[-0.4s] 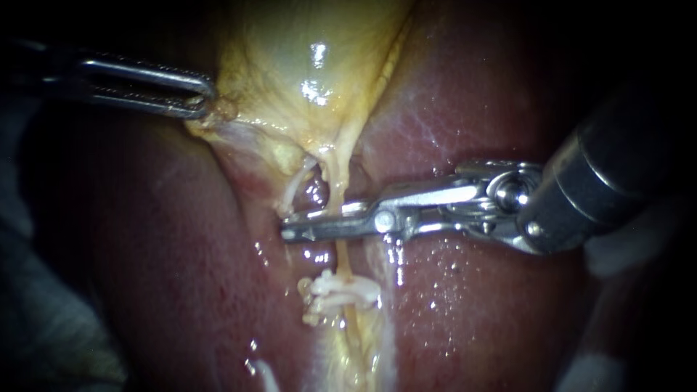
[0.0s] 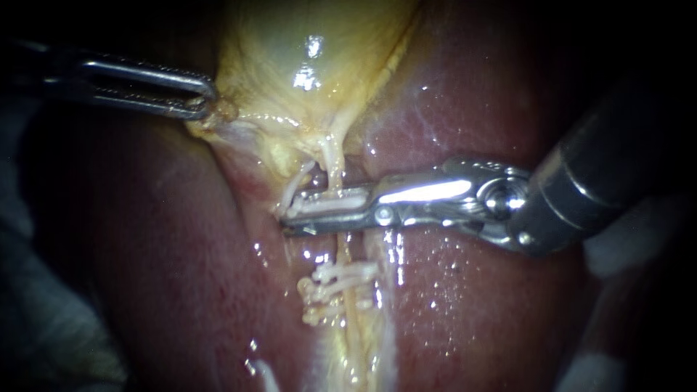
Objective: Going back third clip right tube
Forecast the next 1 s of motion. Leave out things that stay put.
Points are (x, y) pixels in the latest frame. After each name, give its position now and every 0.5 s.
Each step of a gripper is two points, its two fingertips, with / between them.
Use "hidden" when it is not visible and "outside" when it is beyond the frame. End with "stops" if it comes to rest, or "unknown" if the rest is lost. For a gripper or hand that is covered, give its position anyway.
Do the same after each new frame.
right gripper: (293, 200)/(284, 230) (313, 197)/(305, 234) (368, 179)/(355, 236)

